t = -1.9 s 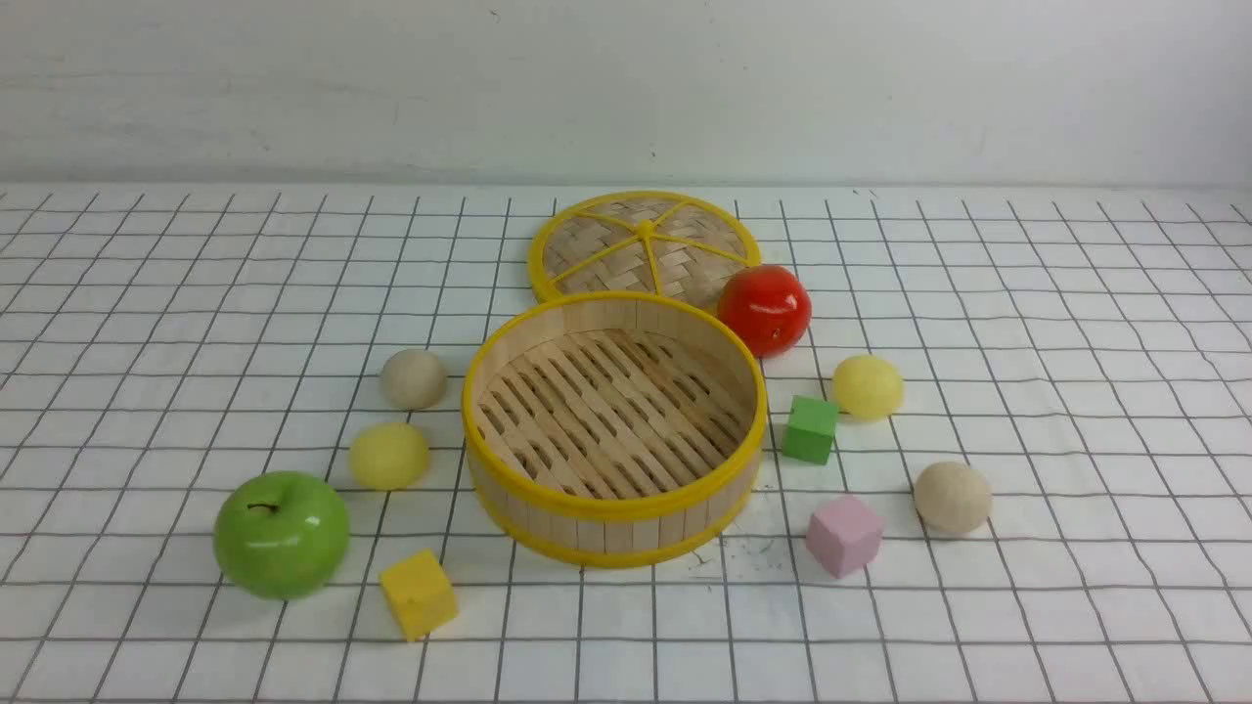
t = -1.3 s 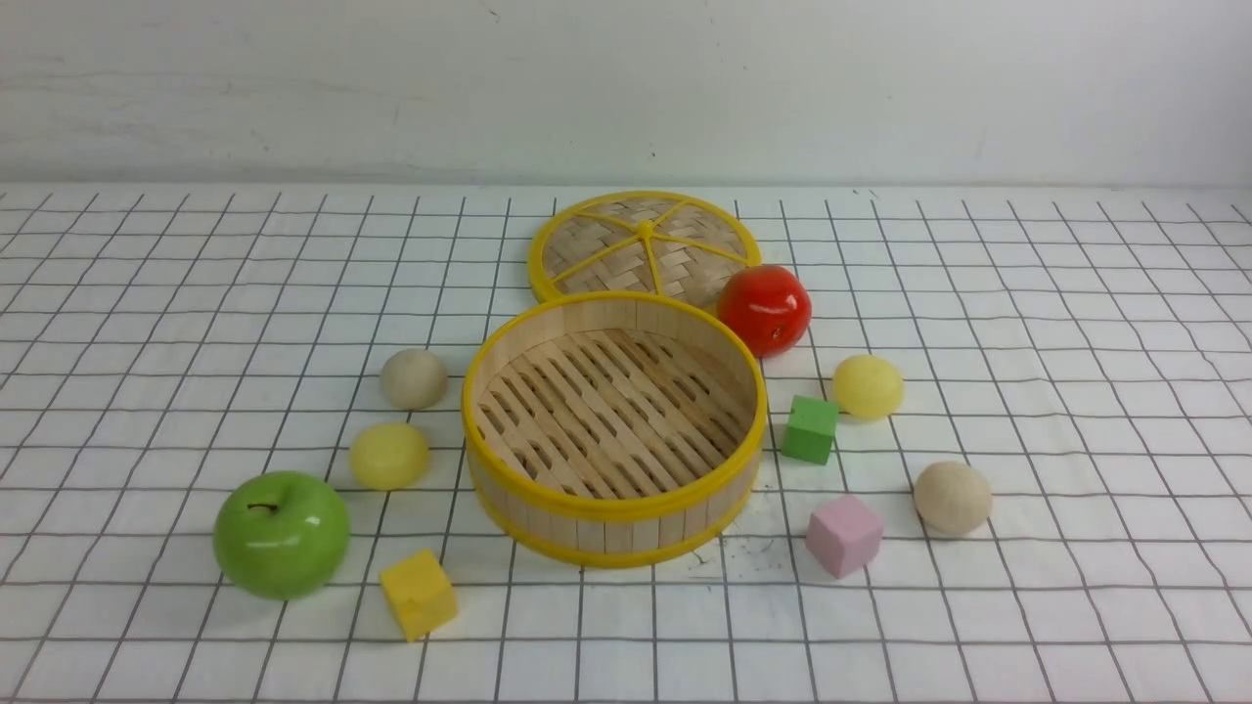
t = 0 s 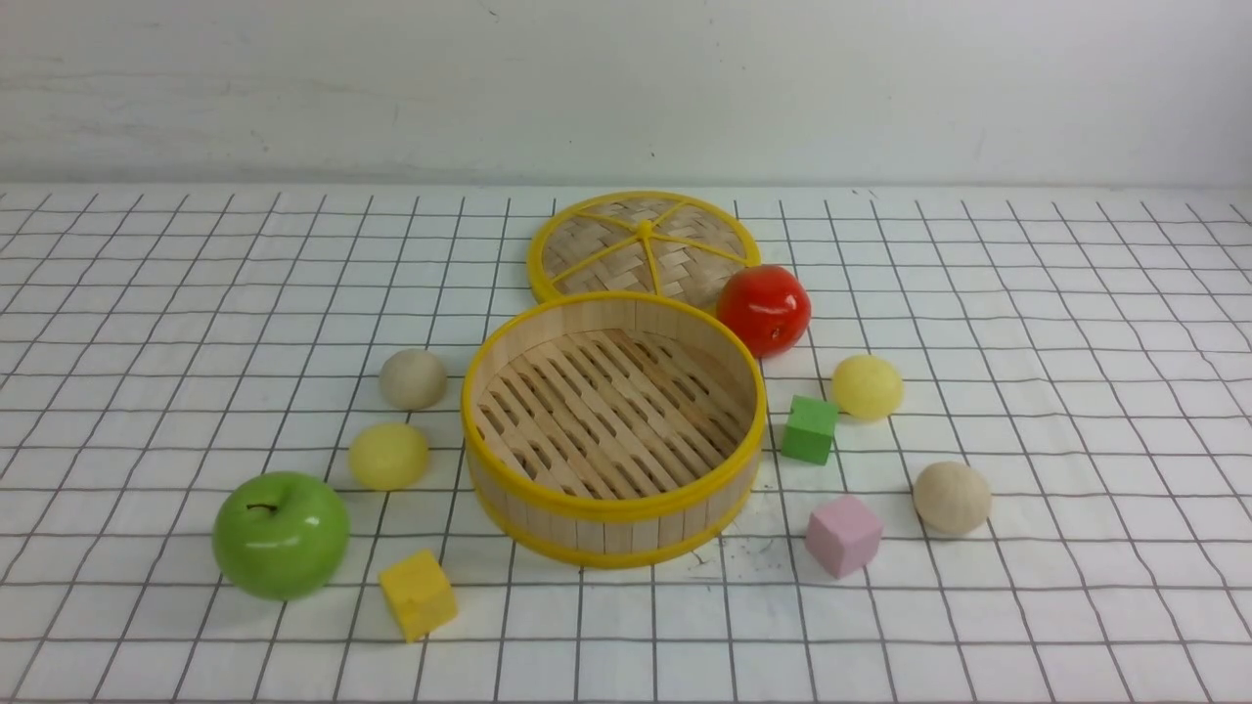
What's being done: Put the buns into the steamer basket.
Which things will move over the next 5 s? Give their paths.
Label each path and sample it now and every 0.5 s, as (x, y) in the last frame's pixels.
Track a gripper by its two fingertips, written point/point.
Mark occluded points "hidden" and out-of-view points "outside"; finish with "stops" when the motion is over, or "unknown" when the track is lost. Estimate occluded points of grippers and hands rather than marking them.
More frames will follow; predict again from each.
yellow bun: (389, 456) (389, 456) (389, 456) (389, 456) (389, 456) (389, 456) (389, 456) (389, 456) (389, 458) (385, 461) (383, 429)
robot's left gripper: outside outside outside outside (66, 309)/(117, 284) (248, 332)/(294, 318) (345, 389)/(386, 388) (372, 426)/(408, 426) (373, 439)/(409, 439) (392, 452)/(392, 452) (385, 415)/(385, 415)

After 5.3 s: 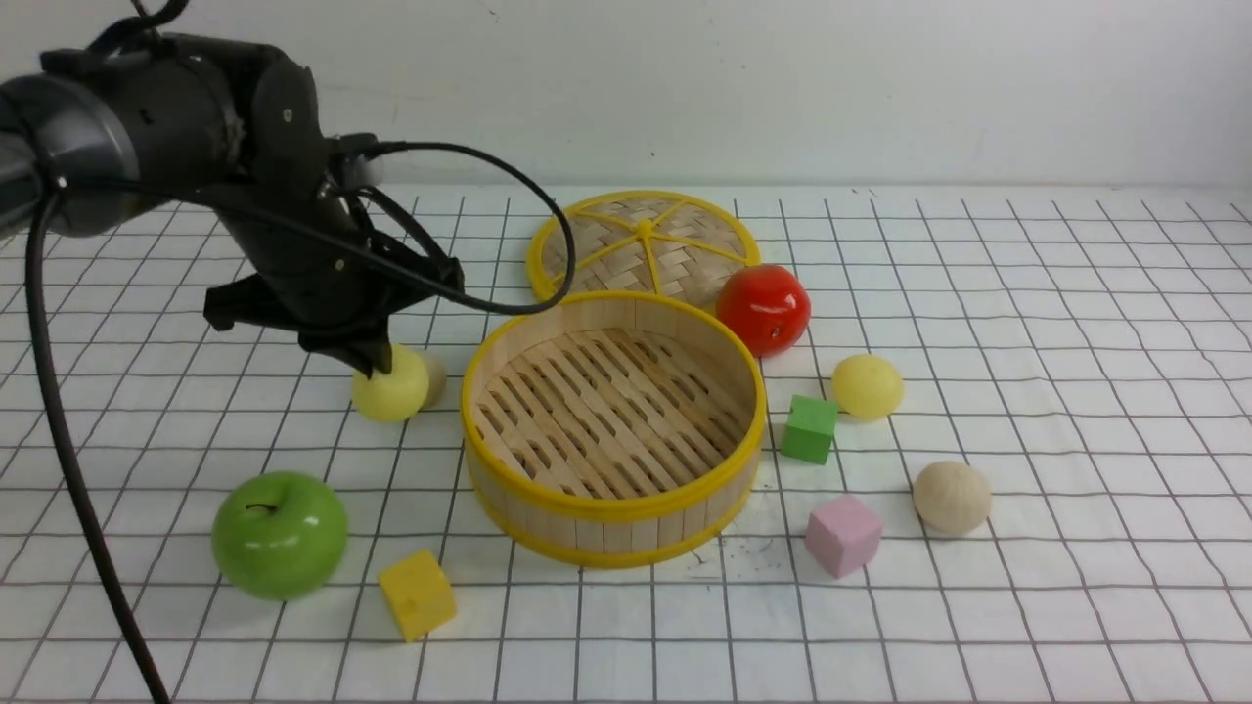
yellow bun: (389, 383) (459, 372) (496, 411) (507, 426) (531, 425) (550, 424) stops
white bun: (413, 379) (413, 379) (413, 379) (413, 379) (413, 379) (413, 379) (413, 379) (413, 379) (411, 363) (405, 322) (495, 286)
robot's left gripper: (381, 360)/(381, 360) (487, 338)/(487, 338) (509, 407)/(511, 407) (520, 409)/(524, 408) (539, 411)/(545, 409) (491, 397)/(551, 389) (369, 295)/(421, 281) (386, 354)/(428, 345) (394, 365)/(416, 361) (396, 312)/(396, 312) (547, 291)/(548, 291)

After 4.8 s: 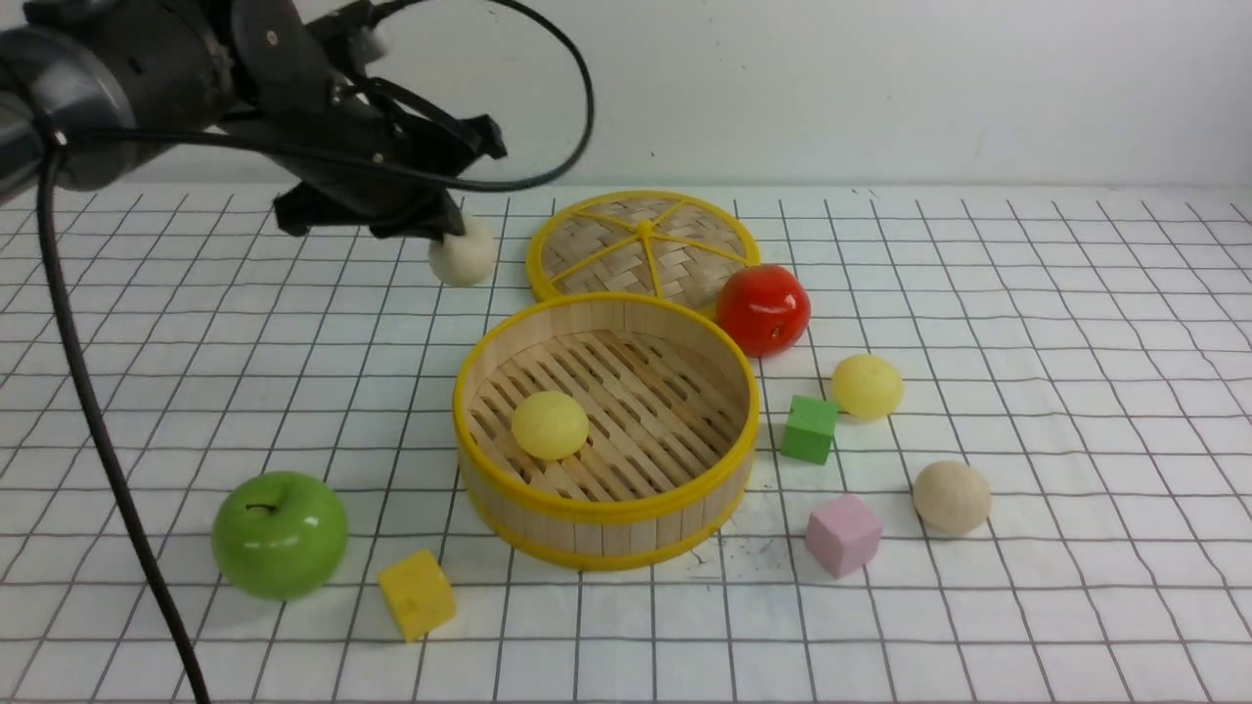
white bun: (462, 254) (544, 332) (577, 364) stops
robot's left gripper: (459, 226)/(459, 226) (575, 337)/(580, 335) (544, 338)/(590, 326) (427, 133)/(463, 128) (145, 186)/(145, 186) (12, 570)/(12, 570) outside outside outside outside outside

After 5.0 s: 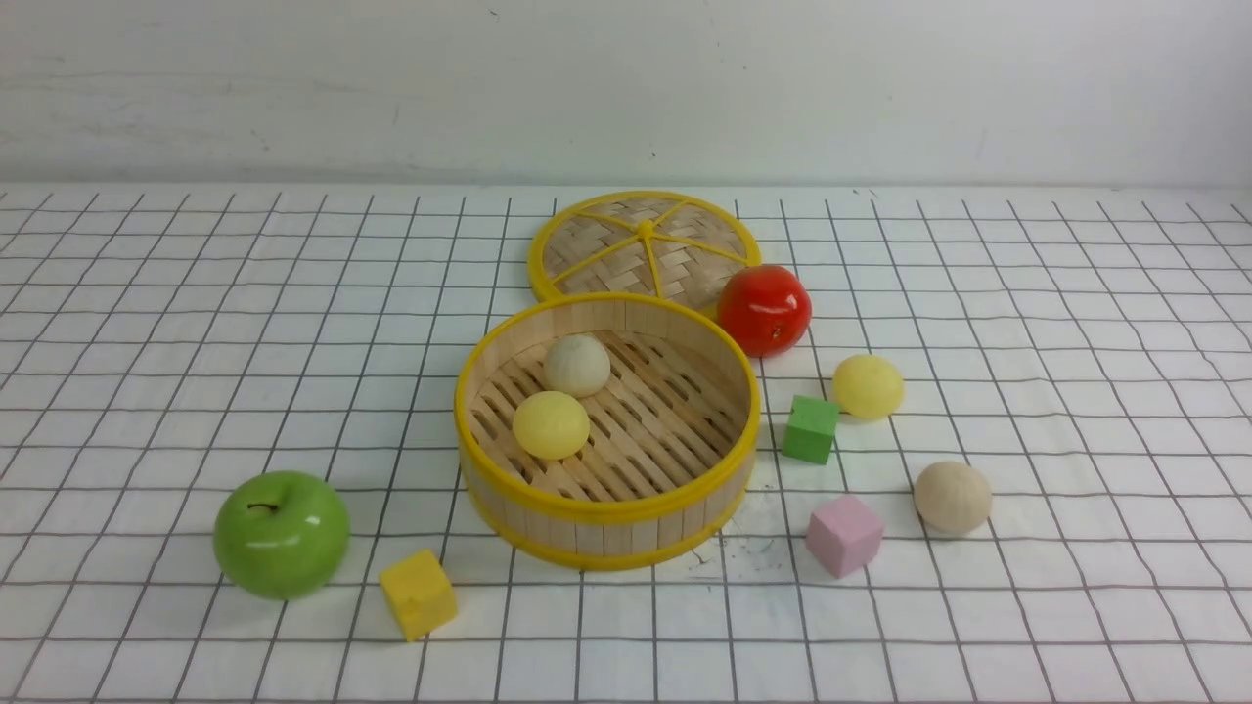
white bun: (953, 497) (953, 497) (953, 497) (953, 497) (953, 497) (953, 497) (953, 497) (953, 501) (841, 446) (729, 390) (691, 398)
robot's right gripper: outside outside outside outside (1182, 508)/(1227, 526) (953, 423)/(995, 423) (945, 451)/(988, 449) (931, 485)/(969, 483) (952, 486)/(956, 486) (766, 340)/(769, 341) (654, 416)/(659, 415)

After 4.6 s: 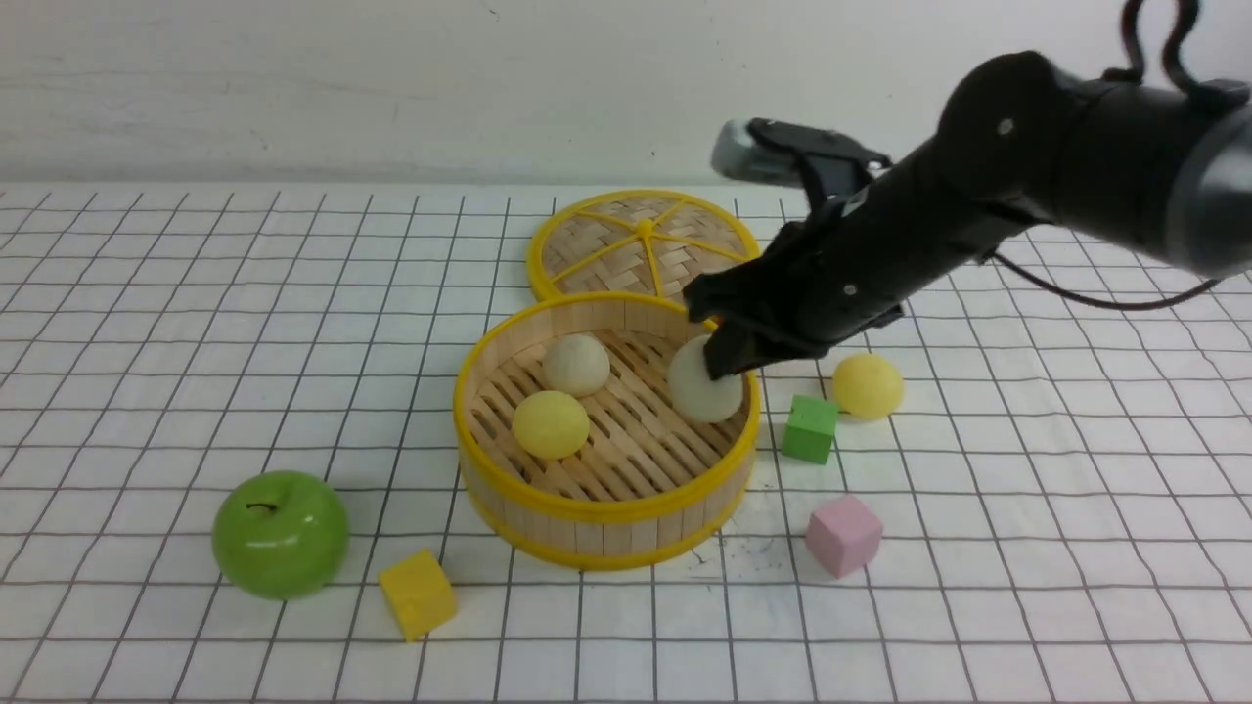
white bun: (706, 379) (687, 402) (667, 425) (651, 444) stops
yellow bun: (867, 387) (867, 387) (867, 387) (867, 387) (867, 389) (867, 390) (855, 390) (794, 387) (733, 384) (685, 381) (685, 381)
robot's right gripper: (712, 362)/(715, 362) (658, 424)/(665, 422) (651, 376)/(704, 363) (858, 322)/(919, 304) (861, 337)/(922, 333) (852, 384)/(898, 381) (876, 376)/(880, 375) (789, 294)/(793, 295) (680, 370)/(709, 372) (701, 342)/(769, 338) (933, 348)/(970, 343)

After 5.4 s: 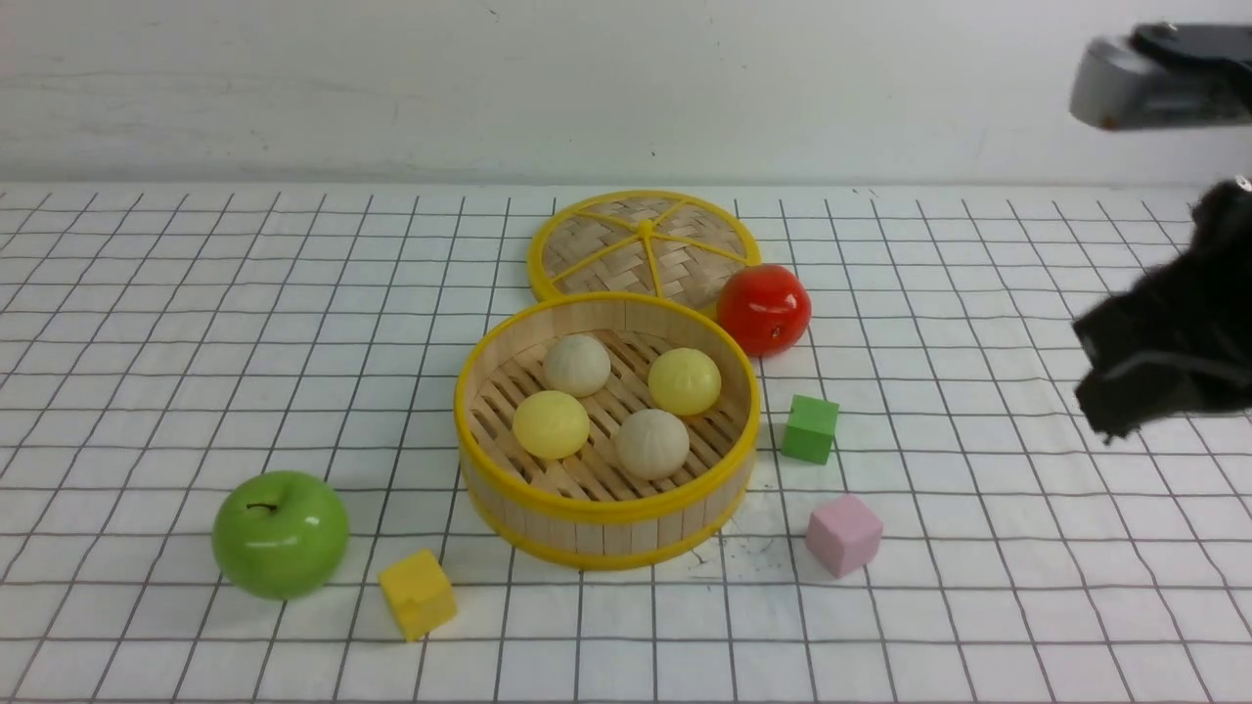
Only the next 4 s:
robot's right gripper: (1087, 403)/(1097, 401) (1239, 611)/(1239, 611) outside outside outside outside stops

